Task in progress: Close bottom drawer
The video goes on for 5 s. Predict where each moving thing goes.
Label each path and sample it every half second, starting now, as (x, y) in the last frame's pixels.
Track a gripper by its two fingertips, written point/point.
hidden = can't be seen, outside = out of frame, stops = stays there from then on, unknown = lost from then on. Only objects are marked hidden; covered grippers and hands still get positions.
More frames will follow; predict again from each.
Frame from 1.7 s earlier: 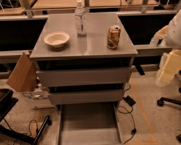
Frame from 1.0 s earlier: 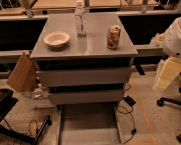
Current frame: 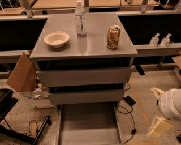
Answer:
robot gripper with yellow fingers: (152, 89)/(149, 136) (150, 99)/(146, 141) (148, 106)/(143, 144) (144, 117)/(139, 144) (142, 133)/(137, 144) (140, 142)/(136, 144) outside outside outside outside outside

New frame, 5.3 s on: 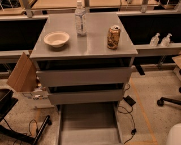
grey bottom drawer: (89, 127) (89, 127) (89, 123) (88, 117) (88, 112) (88, 109) (88, 108) (88, 107) (88, 106) (88, 105) (87, 104)
robot gripper with yellow fingers: outside outside outside (104, 142)/(104, 143) (99, 132)/(99, 135) (97, 126)/(98, 128) (98, 122)/(99, 124) (98, 122)/(99, 124) (98, 120)/(98, 122) (98, 120)/(99, 121) (98, 118)/(99, 120)

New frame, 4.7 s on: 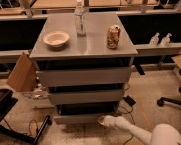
grey bottom drawer: (87, 105) (87, 104) (87, 104) (87, 103) (87, 101) (87, 100) stops
robot gripper with yellow fingers: (98, 119)/(98, 121) (98, 118)/(99, 120) (98, 117)/(99, 119) (98, 116)/(98, 118) (98, 114)/(98, 116) (98, 113)/(98, 115) (97, 112)/(97, 114) stops

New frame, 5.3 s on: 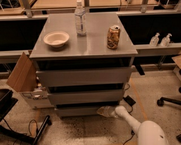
robot gripper with yellow fingers: (97, 111)/(97, 113) (97, 111)/(97, 113) (97, 111)/(97, 113) (97, 111)/(97, 113) (98, 114)/(98, 116) (100, 117)/(100, 119) (101, 119)/(101, 122) (108, 114)/(108, 117) (110, 101)/(110, 105) (109, 100)/(110, 103) (111, 102)/(111, 105)

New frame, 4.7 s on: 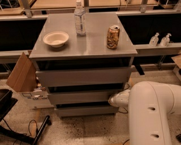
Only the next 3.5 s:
robot gripper with yellow fingers: (109, 99)/(109, 103) (111, 103)/(112, 106) (114, 107)/(115, 110) (113, 109)/(114, 112) (112, 109)/(113, 112) (122, 111)/(122, 113) (138, 116)/(139, 119) (149, 120)/(150, 123)

